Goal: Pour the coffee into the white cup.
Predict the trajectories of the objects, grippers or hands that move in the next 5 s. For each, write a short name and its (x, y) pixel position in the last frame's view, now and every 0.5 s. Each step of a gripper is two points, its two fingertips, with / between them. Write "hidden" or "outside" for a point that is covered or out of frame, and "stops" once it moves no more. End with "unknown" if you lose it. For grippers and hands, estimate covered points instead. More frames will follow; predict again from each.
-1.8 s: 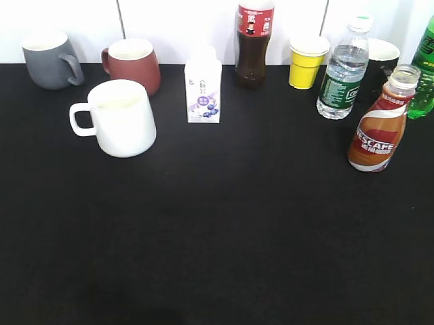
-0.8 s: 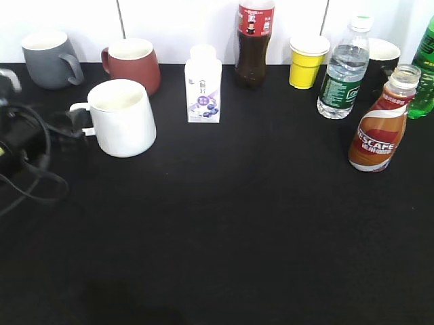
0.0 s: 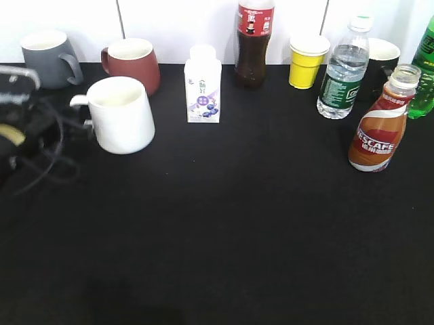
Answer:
white mug: (119, 115) (121, 105) (139, 119) (154, 131) (154, 133) (153, 135) (166, 143) (230, 136) (314, 120) (334, 122) (333, 123)
Nescafe coffee bottle: (382, 122) (382, 122) (382, 122) (383, 122) (384, 121) (385, 121) (388, 116) (400, 73) (415, 13) (418, 7) (418, 7)
robot's left gripper: (55, 106)/(84, 108) (86, 92)/(88, 92) (139, 94)/(140, 95) (139, 97)/(141, 98) (139, 97)/(141, 99) (139, 97)/(141, 99) (139, 97)/(141, 99) (250, 95)/(252, 98) (293, 62)/(296, 65) (306, 68)/(310, 70) (305, 68)/(309, 71)
robot's right gripper: outside outside outside (433, 151)/outside (380, 173)/(419, 173) (354, 131)/(392, 129) (360, 131)/(391, 129) (372, 44)/(409, 15) (373, 8)/outside (374, 13)/outside (375, 13)/outside

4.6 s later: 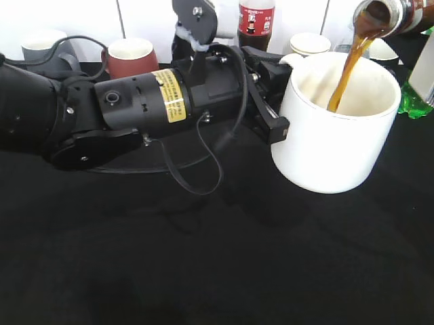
white mug: (334, 122) (333, 123) (331, 126) (324, 109) (152, 92) (120, 105) (104, 114) stops
Nescafe coffee bottle: (419, 7) (418, 7) (416, 8) (415, 2) (401, 22) (401, 24) (400, 26) (355, 92) (343, 110) (346, 109) (347, 108)
robot's left gripper: (306, 68)/(309, 70) (305, 68)/(309, 71) (305, 70)/(309, 73) (293, 58)/(298, 60) (127, 62)/(131, 63) (73, 95)/(77, 95) (59, 114)/(76, 115) (31, 86)/(51, 90) (29, 84)/(50, 89) (26, 112)/(47, 118) outside
robot's right gripper: (375, 13)/outside (376, 13)/outside (377, 11)/outside (374, 6)/outside outside (370, 7)/outside (370, 8)/outside (325, 101)/(351, 93) (312, 122)/(340, 113) (342, 140)/(376, 126) (411, 156)/outside

